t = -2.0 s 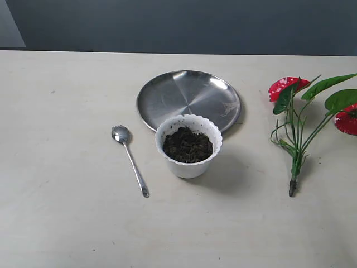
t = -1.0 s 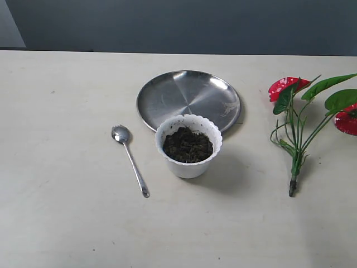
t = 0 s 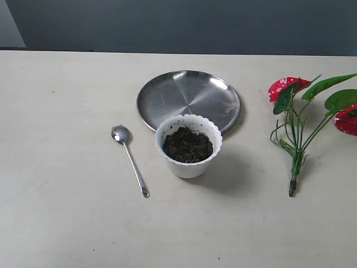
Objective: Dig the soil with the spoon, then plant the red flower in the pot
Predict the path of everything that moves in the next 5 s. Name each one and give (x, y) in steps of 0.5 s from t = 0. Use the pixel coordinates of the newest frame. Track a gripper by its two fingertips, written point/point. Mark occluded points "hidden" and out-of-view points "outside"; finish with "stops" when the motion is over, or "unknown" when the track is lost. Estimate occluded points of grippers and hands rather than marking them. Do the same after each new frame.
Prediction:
robot's right gripper: outside outside (46, 85)/(46, 85) (70, 124)/(70, 124) (103, 143)/(104, 143) (101, 154)/(116, 144) (114, 155)/(129, 146) (117, 151)/(132, 142) (116, 149)/(131, 141) (120, 146)/(135, 139) (121, 152)/(134, 146)

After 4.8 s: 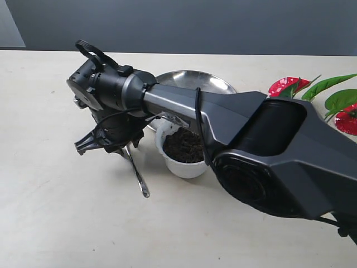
metal spoon: (129, 157) (127, 159) (111, 138) (97, 110) (115, 70) (195, 111) (228, 130) (228, 138) (228, 143) (231, 146) (233, 143)
robot's right gripper: (121, 152)/(136, 144) (122, 153)/(124, 152) (102, 142)/(104, 142) (87, 99)/(89, 98) (92, 51)/(95, 49) (189, 105)/(190, 103) (216, 132)/(216, 130) (215, 147)/(215, 145) (216, 147)/(216, 145) (218, 140)/(218, 138) (222, 144)/(223, 142)

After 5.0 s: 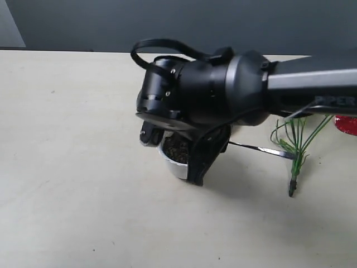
metal spoon: (233, 143) (214, 105) (192, 80) (190, 92) (189, 114) stops
red flower with green leaves: (307, 122) (307, 122) (307, 122) (307, 122) (307, 122) (307, 122) (307, 122) (307, 122) (307, 122) (310, 124) (315, 129)
robot's right gripper: (222, 144)/(223, 142) (205, 77)/(206, 75) (188, 76)/(189, 75) (185, 88)/(186, 87) (186, 96)/(196, 89) (223, 42)/(240, 37) (300, 129)/(322, 128) (279, 158)/(319, 152) (269, 153)/(307, 148) (275, 129)/(310, 130) (277, 139)/(299, 141)

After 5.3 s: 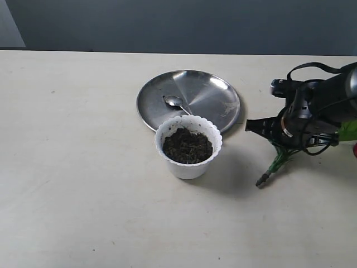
red flower with green leaves: (318, 131) (290, 107) (261, 83) (233, 59) (237, 61) (213, 56) (210, 66) (165, 55) (172, 48) (193, 62) (183, 70)
robot's right gripper: (279, 143)/(281, 143) (271, 87)/(273, 87) (220, 62)/(223, 61) (200, 79)/(203, 78) (203, 80)/(205, 80) (177, 77)/(179, 77) (182, 74)/(184, 73) (93, 123)/(95, 121) (157, 62)/(159, 61) (164, 101)/(166, 100) (164, 103)/(165, 102)

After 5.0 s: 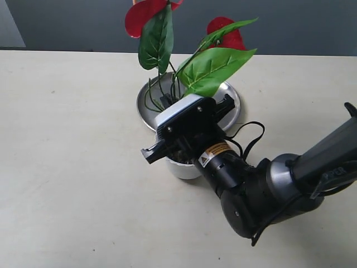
red flower with green leaves: (183, 70) (176, 74) (179, 73) (182, 71) (183, 72) (178, 78) (180, 79) (175, 82) (179, 85) (192, 87) (191, 87)
white pot of soil: (189, 147) (189, 147) (186, 150) (184, 152) stops
robot's right gripper: (164, 103)/(165, 102) (159, 111)/(161, 110) (159, 114)/(160, 113) (161, 113)/(163, 112) (165, 105)/(167, 104) (163, 110)/(164, 109) (163, 111)/(164, 110) (160, 117)/(166, 113) (170, 127)/(176, 123) (159, 140)/(165, 135) (199, 149)/(207, 146)

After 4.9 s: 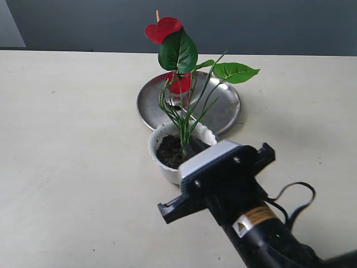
metal spoon: (189, 113) (189, 113) (189, 113) (189, 113) hidden hidden hidden (189, 121) (187, 117) stops
red flower with green leaves: (191, 87) (191, 87) (191, 87) (191, 87) (192, 88) (194, 93) (194, 96) (192, 94) (191, 91) stops
robot's right gripper: (185, 148)/(192, 144) (217, 148)/(226, 143) (245, 127)/(252, 128) (213, 144)/(219, 144) (34, 57)/(57, 53) outside outside outside outside outside outside

